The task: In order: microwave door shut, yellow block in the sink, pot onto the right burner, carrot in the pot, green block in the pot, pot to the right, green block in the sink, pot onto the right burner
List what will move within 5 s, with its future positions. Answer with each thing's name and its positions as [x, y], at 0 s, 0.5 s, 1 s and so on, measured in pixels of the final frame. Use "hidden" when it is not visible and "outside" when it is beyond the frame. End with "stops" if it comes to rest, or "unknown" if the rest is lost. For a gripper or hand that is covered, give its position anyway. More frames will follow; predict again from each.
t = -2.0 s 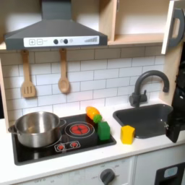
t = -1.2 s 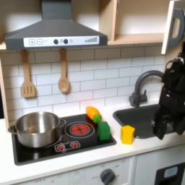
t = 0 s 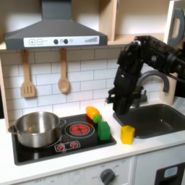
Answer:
gripper: [121, 111] [104, 97] [93, 81] [82, 67] [75, 60] [72, 55] [70, 52] [68, 48] [68, 46] [71, 45] [71, 44]

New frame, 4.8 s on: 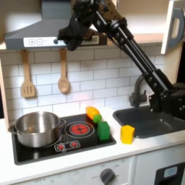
gripper: [70, 44] [73, 49] [83, 53] [93, 64] [102, 79] [116, 92] [128, 96] [143, 97] [154, 100] [167, 100] [178, 101]

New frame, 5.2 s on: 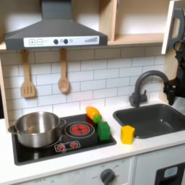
white microwave door: [177, 23] [177, 23] [175, 23] [171, 22] [166, 22] [161, 21] [156, 20] [154, 20] [152, 19] stops
gripper: [181, 101] [181, 98] [181, 94] [170, 90] [160, 86] [149, 80] [138, 75] [130, 71] [127, 69] [125, 67] [124, 66]

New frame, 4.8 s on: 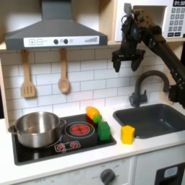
gripper: [125, 67] [124, 66] [125, 69] [127, 77] [129, 89] [133, 103] [134, 113] [134, 116] [133, 116] [133, 117] [132, 121]

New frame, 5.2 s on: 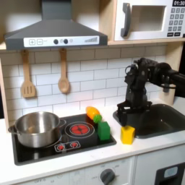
yellow block: [127, 135] [128, 135] [128, 135] [129, 135] [129, 132] [130, 127] [135, 116] [137, 128] [136, 126] stops
gripper: [132, 122] [131, 125] [130, 129] [130, 136] [129, 135] [128, 127] [134, 117] [142, 117] [142, 117] [128, 115] [116, 115]

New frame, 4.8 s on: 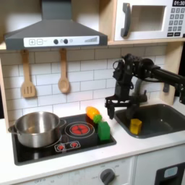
gripper: [120, 115] [110, 116] [108, 118] [101, 119] [93, 116] [80, 116] [68, 116] [56, 114] [48, 115] [45, 118] [44, 120]

